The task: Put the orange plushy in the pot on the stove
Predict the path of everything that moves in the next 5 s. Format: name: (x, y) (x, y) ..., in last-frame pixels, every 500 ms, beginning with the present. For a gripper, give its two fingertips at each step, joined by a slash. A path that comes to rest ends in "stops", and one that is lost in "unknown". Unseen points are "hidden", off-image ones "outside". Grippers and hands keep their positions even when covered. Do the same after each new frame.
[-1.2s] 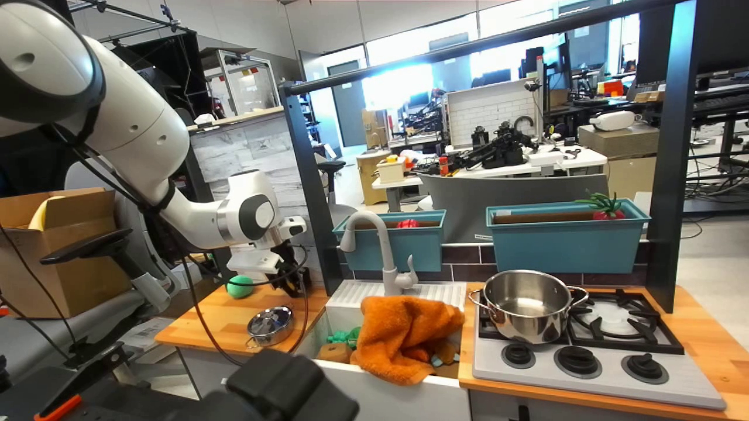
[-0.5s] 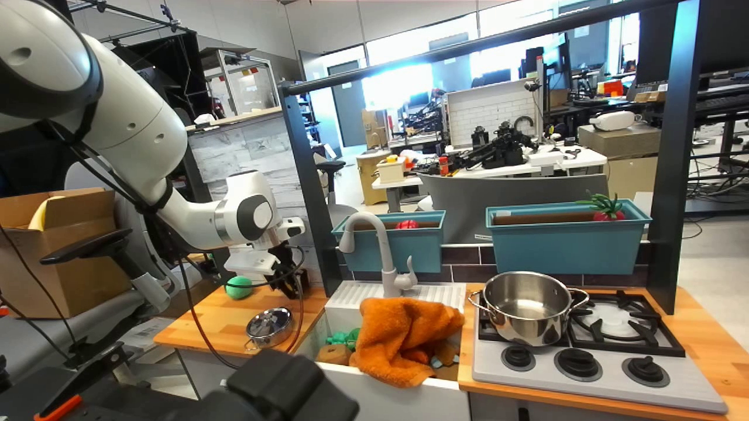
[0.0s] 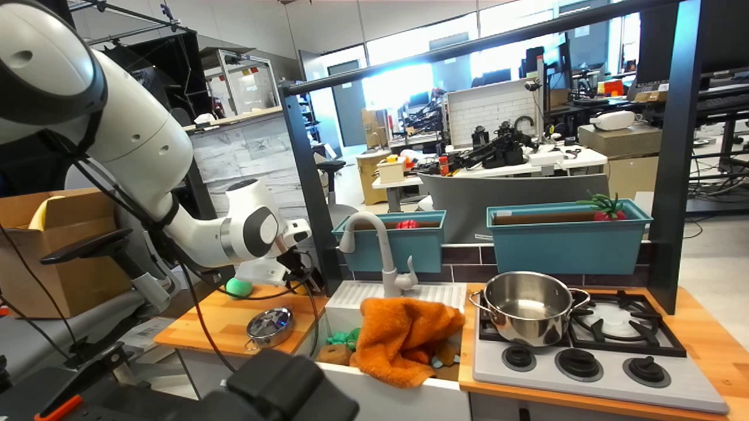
orange plushy: hidden hidden hidden (284, 286) (229, 281) (268, 263) (338, 241) (405, 232) (470, 235) (496, 250) (522, 264)
gripper: (315, 296)/(299, 294) (321, 287)/(299, 288) (318, 289)/(310, 289) (304, 296)/(304, 296) (248, 300)/(248, 300) (284, 283)/(284, 283) (346, 264)/(346, 264) (418, 252)/(418, 252) (481, 260)/(481, 260) (532, 305)/(532, 305) (523, 295)/(532, 286)

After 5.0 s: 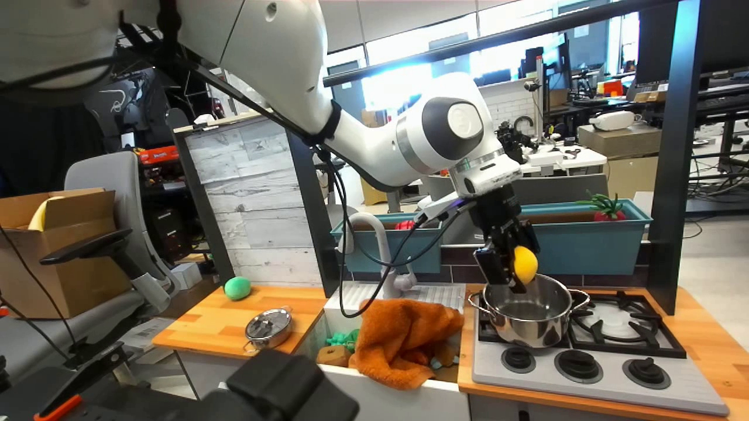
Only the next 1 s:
orange plushy: (522, 264) (519, 283) (515, 302)
gripper: (523, 295)/(532, 286) (504, 284)/(524, 262) (494, 285)/(516, 262)

